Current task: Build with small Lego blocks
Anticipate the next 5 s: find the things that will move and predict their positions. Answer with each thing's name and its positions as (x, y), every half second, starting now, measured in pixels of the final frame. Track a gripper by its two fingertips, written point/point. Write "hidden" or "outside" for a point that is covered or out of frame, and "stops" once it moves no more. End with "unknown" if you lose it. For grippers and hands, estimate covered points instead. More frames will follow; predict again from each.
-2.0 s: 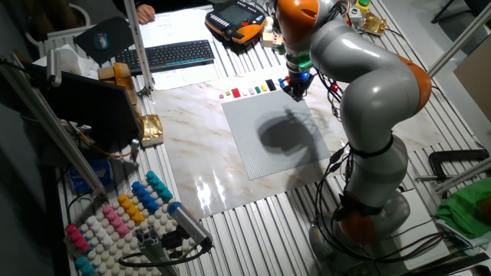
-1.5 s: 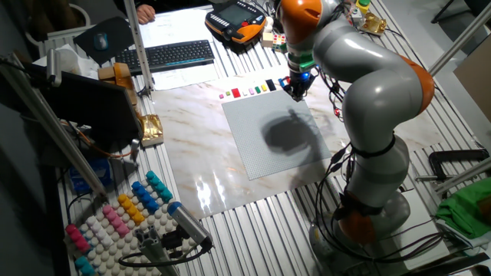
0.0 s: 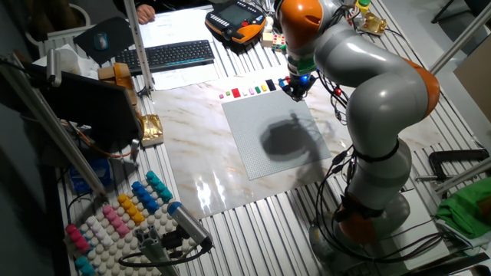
black robot gripper: (298, 101)/(296, 91) (300, 98)/(299, 88) (302, 95)/(301, 86) (301, 96)/(300, 86) (300, 97)/(299, 88) (299, 97)/(300, 88) (299, 95)/(302, 87) (297, 86)/(306, 83) (293, 82)/(304, 79) stops

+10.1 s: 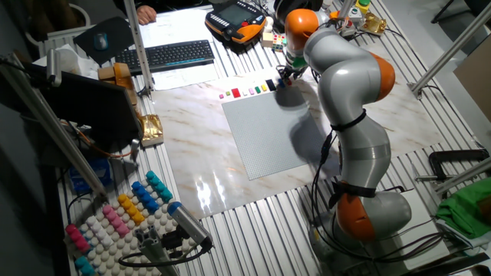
narrow red Lego brick: (288, 81) (288, 81) (288, 81) (288, 82) (288, 83) (288, 85) (286, 88) (283, 92) stops
black robot gripper: (286, 83)/(295, 79) (286, 83)/(294, 80) (286, 83)/(294, 80) (286, 83)/(292, 81) (286, 84)/(291, 82) (286, 85)/(290, 84) (284, 88)/(289, 87) (281, 93)/(286, 91) stops

